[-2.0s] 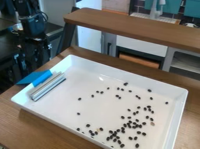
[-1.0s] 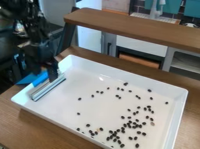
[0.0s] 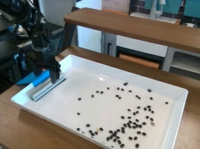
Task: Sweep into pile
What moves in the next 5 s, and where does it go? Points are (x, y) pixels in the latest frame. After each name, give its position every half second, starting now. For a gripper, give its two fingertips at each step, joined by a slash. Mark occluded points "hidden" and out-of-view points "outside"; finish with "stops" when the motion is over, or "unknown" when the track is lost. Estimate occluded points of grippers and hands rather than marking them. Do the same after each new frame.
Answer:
silver aluminum bar: (47, 86) (47, 86) (47, 87) (54, 93) (64, 97) (65, 102) (67, 106) (80, 114) (91, 121) (111, 131) (141, 146)
white tray with blue tape: (107, 103) (107, 103) (107, 103) (107, 103) (107, 103) (107, 103) (107, 103) (107, 104) (107, 105) (106, 105) (104, 108)
dark coffee beans: (123, 119) (123, 119) (123, 119) (123, 119) (123, 119) (123, 119) (123, 119) (123, 121) (124, 122) (129, 124) (142, 130)
black robot gripper: (37, 76)/(54, 83) (40, 80)/(56, 88) (42, 84)/(55, 92) (48, 89)/(57, 95) (57, 93)/(66, 99) (60, 98)/(68, 104) (62, 103)/(70, 109) (75, 110)/(84, 117) (87, 117)/(96, 124) (105, 127)/(116, 134) (134, 147)/(149, 148)

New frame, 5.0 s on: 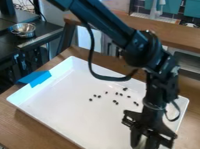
silver aluminum bar: (141, 146) (117, 113) (83, 72) (67, 65) (67, 73) (74, 81) (80, 89) (96, 97) (108, 102) (114, 104) (120, 105)
black robot gripper: (134, 147)/(149, 148) (110, 108)/(122, 113) (76, 68)/(85, 72) (60, 63)/(68, 67) (61, 71)/(69, 75) (68, 78)/(76, 83) (76, 86)/(83, 91) (92, 93)/(100, 98) (103, 98)/(112, 103) (109, 100)/(118, 105) (115, 101)/(123, 107)

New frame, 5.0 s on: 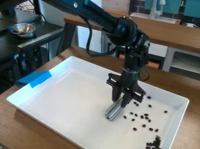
silver aluminum bar: (120, 105) (129, 119) (138, 133) (140, 129) (128, 115) (113, 102) (98, 88) (107, 95) (113, 99) (116, 100) (128, 110)
dark coffee beans: (144, 131) (146, 133) (149, 135) (150, 136) (150, 136) (150, 136) (150, 136) (150, 136) (150, 136) (150, 137) (152, 138)
black robot gripper: (115, 101)/(123, 107) (124, 115)/(133, 122) (133, 128)/(142, 136) (134, 124)/(143, 131) (122, 111)/(130, 116) (107, 98)/(116, 103) (92, 86)/(101, 89) (102, 92)/(110, 96) (108, 95)/(116, 100) (111, 97)/(120, 102) (123, 105)/(132, 112)

